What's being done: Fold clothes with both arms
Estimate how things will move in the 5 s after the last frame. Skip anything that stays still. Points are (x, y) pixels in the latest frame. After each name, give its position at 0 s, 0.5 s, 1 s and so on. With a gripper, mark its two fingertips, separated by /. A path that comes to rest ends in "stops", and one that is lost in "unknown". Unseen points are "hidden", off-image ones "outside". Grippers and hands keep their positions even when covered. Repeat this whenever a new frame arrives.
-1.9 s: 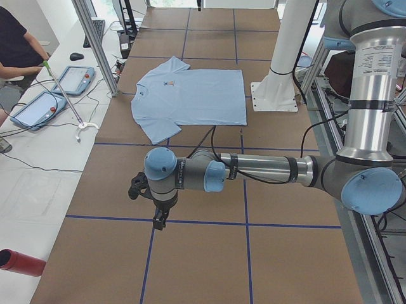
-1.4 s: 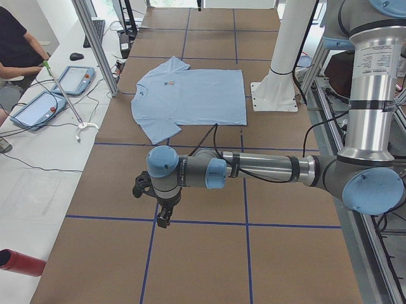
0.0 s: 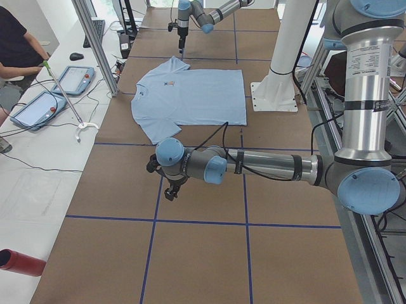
robot's left gripper: (175, 195)/(187, 177) (175, 195)/(187, 177) (175, 196)/(187, 178) (176, 196)/(187, 178) (175, 195)/(187, 177) (172, 189)/(183, 171) (166, 152)/(173, 137) (162, 139)/(166, 126) (152, 144)/(154, 135) (151, 144)/(153, 137) (154, 144)/(156, 138)
robot's right gripper: (181, 54)/(183, 49) (177, 60)/(179, 56) (175, 60)/(177, 57) (175, 59)/(175, 59) (172, 74)/(172, 74) (165, 84)/(166, 83) (166, 87)/(171, 83) (185, 71)/(190, 68) (198, 56)/(202, 54) stops

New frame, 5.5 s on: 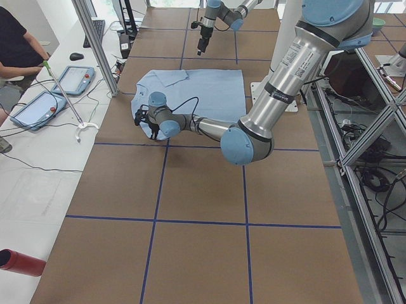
robot's left gripper: (155, 137)/(155, 137) (163, 107)/(163, 107) (166, 95)/(166, 94) (185, 91)/(184, 79) (203, 88)/(202, 76) (206, 93)/(204, 80) (206, 94)/(204, 82) (205, 95)/(204, 82) (215, 99)/(212, 87) (241, 112)/(237, 103) (249, 123)/(246, 116)
robot's right gripper: (199, 56)/(203, 53) (200, 56)/(204, 53) (200, 56)/(204, 53) (201, 59)/(206, 56) (220, 70)/(225, 66) (236, 73)/(241, 69) (239, 73)/(243, 69) (241, 72)/(241, 72) stops

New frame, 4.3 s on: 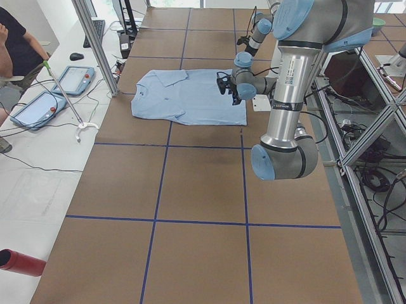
light blue T-shirt: (190, 97) (190, 97) (190, 97) (190, 97) (190, 96) (190, 96) (189, 95) (189, 94) (185, 94) (179, 95) (172, 96)
robot's left gripper: (234, 105)/(230, 95) (248, 121)/(244, 114) (250, 125)/(246, 119) (248, 127)/(245, 121) (247, 125)/(246, 123) (246, 113)/(246, 113) (252, 100)/(252, 100) (245, 95)/(245, 95) (203, 95)/(203, 95) (166, 106)/(166, 105) (150, 114)/(150, 114)
robot's right gripper: (241, 70)/(241, 70) (241, 70)/(241, 70) (241, 69)/(241, 69) (241, 69)/(241, 69) (240, 69)/(240, 69) (240, 69)/(240, 69) (245, 60)/(245, 60) (236, 51)/(236, 51) (206, 57)/(206, 57) (178, 62)/(178, 62) (164, 65)/(164, 65)

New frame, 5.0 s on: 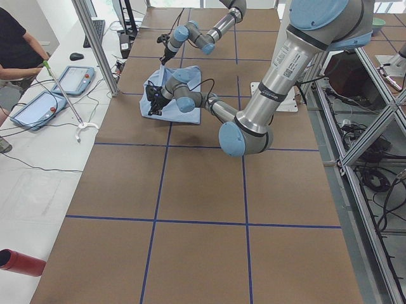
light blue T-shirt: (172, 96) (171, 96) (171, 96) (171, 96) (171, 96) (171, 96) (172, 96) (172, 95) (192, 89) (216, 82) (221, 80)
robot's left gripper: (150, 115)/(150, 114) (147, 117)/(147, 116) (147, 119)/(146, 116) (147, 118)/(147, 113) (149, 118)/(148, 113) (150, 117)/(149, 113) (150, 116)/(149, 112) (150, 116)/(149, 112) (151, 110)/(151, 106) (166, 101)/(165, 96) (190, 101)/(188, 95)
robot's right gripper: (163, 65)/(164, 65) (159, 67)/(159, 67) (155, 68)/(160, 65) (178, 63)/(183, 61) (192, 65)/(198, 63) (191, 69)/(197, 67) (194, 72)/(200, 70) (198, 70)/(198, 70) (223, 61)/(223, 61) (254, 59)/(255, 58) (238, 58)/(245, 55)

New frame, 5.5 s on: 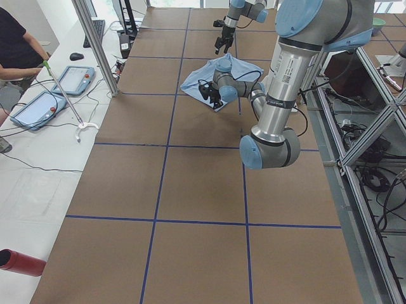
light blue T-shirt: (221, 80) (221, 80) (220, 80) (216, 83) (212, 85) (205, 89) (192, 94) (184, 97) stops
robot's left gripper: (214, 109)/(211, 103) (220, 110)/(217, 105) (219, 110)/(216, 105) (217, 110)/(216, 108) (205, 109)/(205, 109) (173, 105)/(173, 105) (149, 110)/(149, 110) (143, 117)/(143, 117) (145, 109)/(145, 105) (156, 103)/(156, 97) (157, 103)/(157, 97)
robot's right gripper: (217, 55)/(224, 54) (207, 57)/(215, 57) (204, 59)/(212, 59) (204, 60)/(212, 59) (204, 60)/(212, 59) (204, 60)/(212, 59) (202, 59)/(209, 58) (198, 62)/(206, 61) (196, 69)/(203, 69) (208, 79)/(211, 77) (214, 83)/(214, 81)

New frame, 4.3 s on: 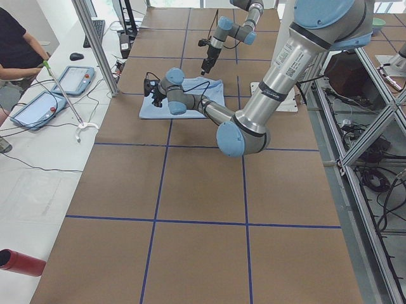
robot's right gripper: (202, 76)/(207, 74) (213, 83)/(214, 80) (214, 84)/(214, 82) (215, 84)/(214, 83) (215, 81)/(215, 81) (216, 79)/(216, 79) (216, 80)/(216, 78) (215, 80)/(218, 78) (217, 82)/(221, 80) stops

